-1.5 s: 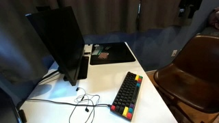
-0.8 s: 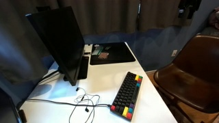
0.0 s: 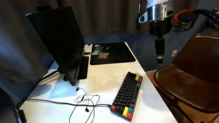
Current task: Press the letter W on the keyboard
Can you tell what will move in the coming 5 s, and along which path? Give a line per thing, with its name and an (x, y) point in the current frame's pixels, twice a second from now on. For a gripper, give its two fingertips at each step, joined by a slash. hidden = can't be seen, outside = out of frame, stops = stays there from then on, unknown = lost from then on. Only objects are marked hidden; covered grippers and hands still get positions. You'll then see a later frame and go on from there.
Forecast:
gripper: (159, 55)/(160, 61) (147, 75)/(154, 86) (143, 77)/(151, 89) (134, 82)/(140, 94) (128, 93)/(130, 98) (125, 95)/(125, 95) (124, 96)/(124, 96) stops

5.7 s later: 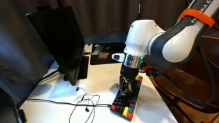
gripper: (121, 97)/(121, 97) (121, 97)/(121, 97) (121, 97)/(121, 97) (121, 97)/(121, 97) (121, 97)/(121, 97) (121, 97)/(121, 97) (121, 97)/(122, 97) (121, 96)/(121, 97) (119, 92)/(119, 93) (119, 86)/(121, 91) (124, 73)/(128, 83)

